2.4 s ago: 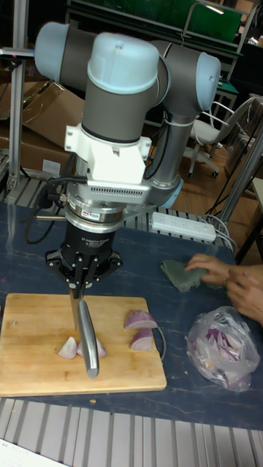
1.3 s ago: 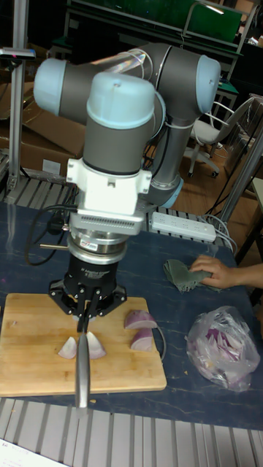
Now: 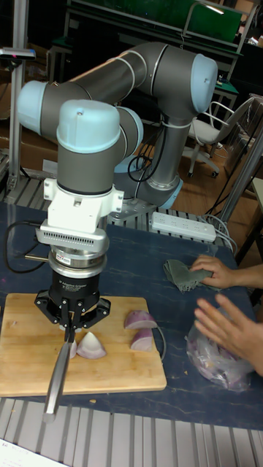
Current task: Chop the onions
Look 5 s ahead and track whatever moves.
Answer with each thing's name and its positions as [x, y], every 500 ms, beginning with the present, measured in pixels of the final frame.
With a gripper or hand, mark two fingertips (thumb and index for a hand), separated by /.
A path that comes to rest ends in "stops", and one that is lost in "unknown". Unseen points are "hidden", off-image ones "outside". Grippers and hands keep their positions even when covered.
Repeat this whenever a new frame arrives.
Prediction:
steel knife: [62, 372] [63, 365] [63, 359] [60, 359] [62, 361] [61, 363] [60, 364] [57, 365] [58, 366] [57, 367] [58, 369]
black robot gripper: [66, 342]/[72, 343] [67, 336]/[72, 337] [66, 331]/[72, 332] [64, 330]/[69, 331] [66, 333]/[72, 333] [67, 334]/[72, 335] [66, 336]/[71, 337] [65, 337]/[70, 338] [65, 338]/[71, 339] [65, 339]/[70, 340] [65, 342]/[71, 342]
hand on the right: [218, 296]/[199, 301] [240, 335]/[212, 331] [255, 363]/[222, 353] [252, 363]/[220, 353] [247, 362]/[217, 355] [246, 361]/[217, 355] stops

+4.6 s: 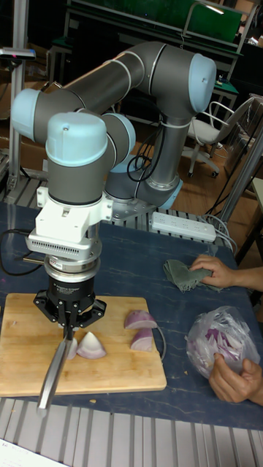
steel knife: [57, 367] [58, 370] [59, 373] [57, 371] [54, 364] [49, 362] [44, 363] [40, 363] [42, 364] [44, 366] [45, 366]
black robot gripper: [65, 339]/[70, 340] [65, 342]/[71, 343] [66, 345]/[71, 346] [63, 342]/[69, 342] [59, 334]/[64, 335] [55, 332]/[61, 333] [52, 334]/[58, 335] [51, 335]/[56, 337] [54, 337]/[59, 339] [57, 339]/[62, 340] [59, 340]/[64, 341]

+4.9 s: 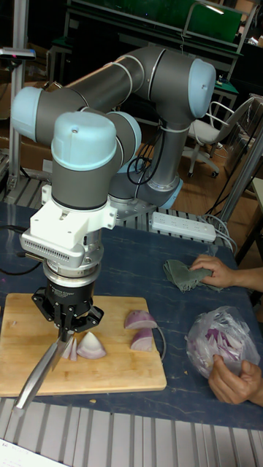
steel knife: [45, 366] [45, 364] [44, 364] [44, 364] [44, 365] [45, 366] [45, 368] [45, 371] [50, 371] [60, 369] [71, 368]
black robot gripper: [59, 340]/[65, 342] [59, 338]/[64, 340] [58, 337]/[64, 339] [58, 338]/[64, 340] [58, 338]/[64, 340] [58, 340]/[64, 342] [58, 343]/[64, 344] [58, 345]/[64, 347] [61, 345]/[66, 346] [66, 341]/[72, 342] [71, 336]/[77, 338]

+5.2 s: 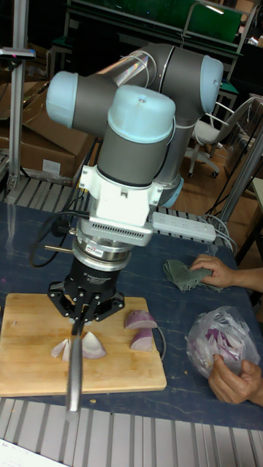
steel knife: [75, 367] [81, 367] [88, 366] [89, 367] [89, 368] [89, 369] [89, 372] [88, 376] [88, 379] [89, 376] [90, 373]
large red onion wedge: [91, 347] [91, 347] [91, 347] [91, 347] [91, 347] [90, 347] [90, 348] [90, 348] [90, 349] [90, 353] [90, 355]
black robot gripper: [74, 335]/[79, 336] [79, 335]/[85, 336] [85, 336]/[91, 337] [86, 337]/[92, 338] [86, 339]/[92, 339] [87, 340]/[92, 341] [86, 343]/[92, 344] [86, 347]/[91, 347] [85, 349]/[91, 350] [86, 345]/[92, 346] [87, 342]/[93, 343]

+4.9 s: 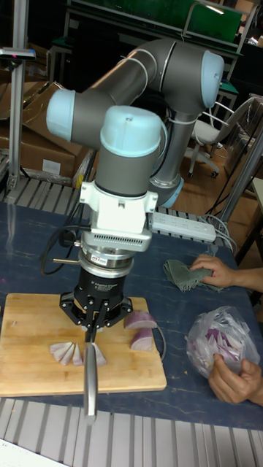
steel knife: [90, 373] [95, 372] [99, 371] [101, 371] [102, 372] [101, 374] [100, 377] [100, 379] [99, 382] [99, 383] [100, 379]
black robot gripper: [87, 342]/[93, 343] [90, 342]/[95, 342] [92, 342]/[98, 342] [94, 343]/[99, 343] [96, 343]/[101, 343] [95, 346]/[100, 346] [94, 349]/[99, 349] [93, 351]/[99, 351] [93, 353]/[98, 353] [92, 354]/[98, 354] [93, 349]/[98, 349]

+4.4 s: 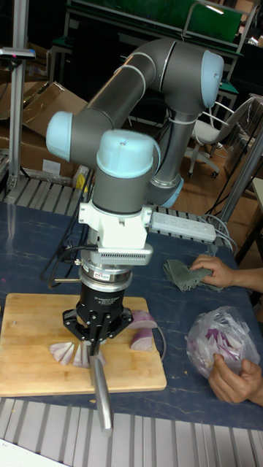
steel knife: [99, 384] [100, 380] [101, 375] [102, 371] [102, 374] [102, 378] [103, 379] stops
black robot gripper: [92, 355]/[97, 355] [93, 350]/[98, 350] [93, 345]/[99, 345] [94, 340]/[99, 340] [94, 344]/[100, 344] [95, 348]/[100, 348] [95, 349]/[100, 349] [96, 350]/[101, 349] stops
hand on the right: [245, 360]/[216, 354] outside outside outside outside outside outside [239, 366]/[224, 369] stops

